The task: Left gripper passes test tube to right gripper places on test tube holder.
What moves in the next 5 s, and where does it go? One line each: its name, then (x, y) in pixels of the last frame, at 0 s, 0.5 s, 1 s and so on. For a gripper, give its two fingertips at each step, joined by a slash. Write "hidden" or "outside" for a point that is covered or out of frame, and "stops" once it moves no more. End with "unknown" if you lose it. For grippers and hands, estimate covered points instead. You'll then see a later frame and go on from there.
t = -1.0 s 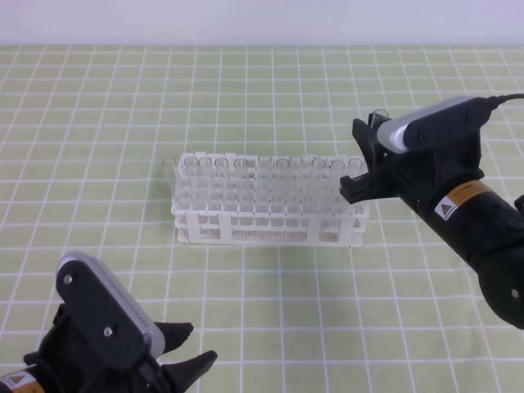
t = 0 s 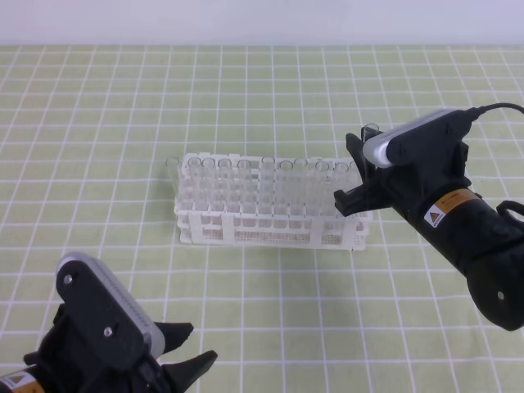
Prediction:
clear glass test tube: (364, 165) (365, 191) (365, 196) stops
left gripper: (191, 327)/(215, 355) (191, 327)/(215, 355) (191, 327)/(215, 355) (191, 327)/(215, 355) (191, 327)/(215, 355) (191, 327)/(215, 355) (191, 327)/(215, 355) (191, 327)/(215, 355) (191, 327)/(215, 355) (191, 327)/(215, 355) (115, 259)/(133, 277)
right gripper: (350, 136)/(366, 129) (350, 137)/(371, 127) (372, 107)/(395, 99) (395, 79)/(404, 74) outside outside outside outside outside outside outside

